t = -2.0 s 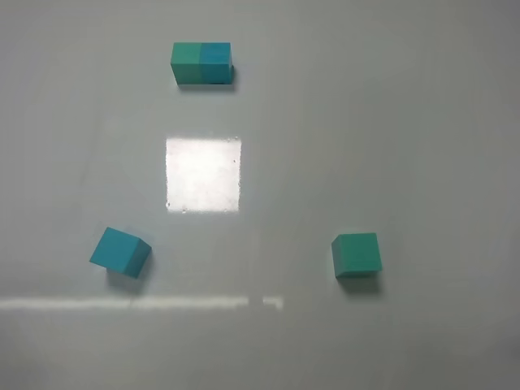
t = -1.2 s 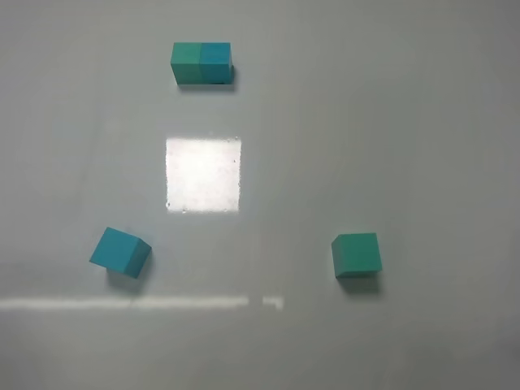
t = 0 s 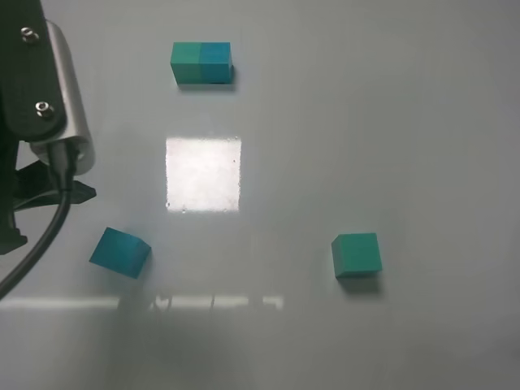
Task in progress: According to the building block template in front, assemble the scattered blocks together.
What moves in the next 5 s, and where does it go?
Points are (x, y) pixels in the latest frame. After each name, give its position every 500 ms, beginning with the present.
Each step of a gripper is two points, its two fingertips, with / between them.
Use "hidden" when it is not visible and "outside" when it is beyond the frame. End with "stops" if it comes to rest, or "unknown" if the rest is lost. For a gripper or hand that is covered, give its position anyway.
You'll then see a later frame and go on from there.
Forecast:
black robot gripper: (95, 190)/(96, 194) (225, 186)/(225, 190) (275, 196)/(276, 201) (316, 225)/(317, 230) (355, 254)/(356, 258) (359, 269)/(360, 273) (359, 271)/(360, 275) (363, 280)/(364, 284) (374, 289)/(375, 293) (375, 278)/(376, 290) (371, 220)/(377, 298)

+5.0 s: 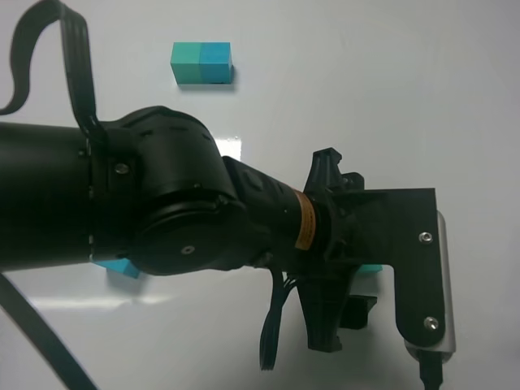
green cube: (357, 255) (357, 255) (357, 255) (358, 256) (358, 253) (319, 212) (212, 149) hidden (0, 195) hidden hidden
black robot gripper: (370, 215)/(377, 299) (360, 214)/(366, 293) (360, 218)/(366, 295) (360, 226)/(366, 295) (360, 235)/(364, 273) (325, 192)/(328, 234) (220, 123)/(221, 177) (136, 104)/(134, 166) outside outside outside

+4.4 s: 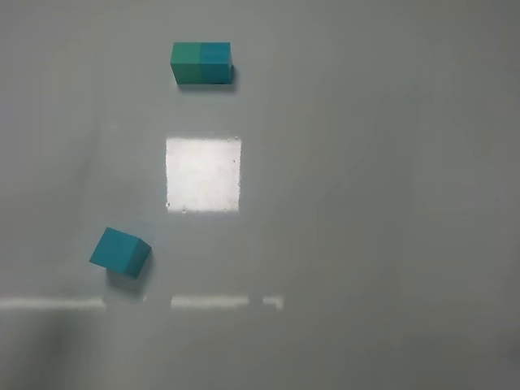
green cube: hidden hidden hidden (61, 236) (77, 240) (91, 244) (101, 250) (109, 253) (110, 258) (111, 263) (112, 265)
blue cube: (121, 253) (121, 253) (121, 253) (121, 253) (125, 255) (128, 257) (137, 263) (146, 267) (149, 269) (151, 271) (152, 272)
black robot gripper: outside outside outside (75, 215)/(54, 260) (90, 219)/(69, 263) (104, 223)/(83, 266) (116, 230)/(95, 273) (124, 233)/(105, 276) (126, 237)/(106, 281) (131, 232)/(109, 290) (142, 232)/(118, 294)

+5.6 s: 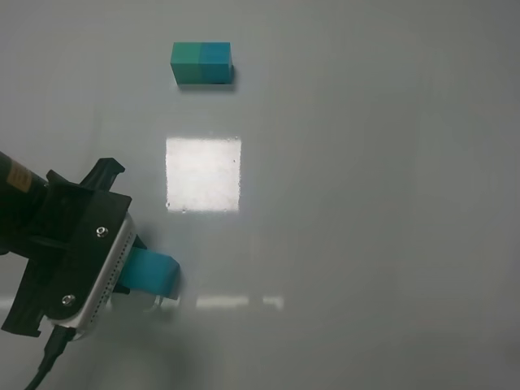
green cube: (113, 266) (113, 219) (143, 171) (160, 166) (161, 171) stops
blue cube: (153, 272) (152, 224) (179, 171) (194, 165) (195, 169) stops
black robot gripper: (147, 249)/(130, 292) (145, 201)/(131, 246) (166, 148)/(163, 192) (180, 144)/(181, 187) (180, 146)/(182, 192) (161, 111)/(165, 189) (111, 58)/(115, 148) outside outside outside outside

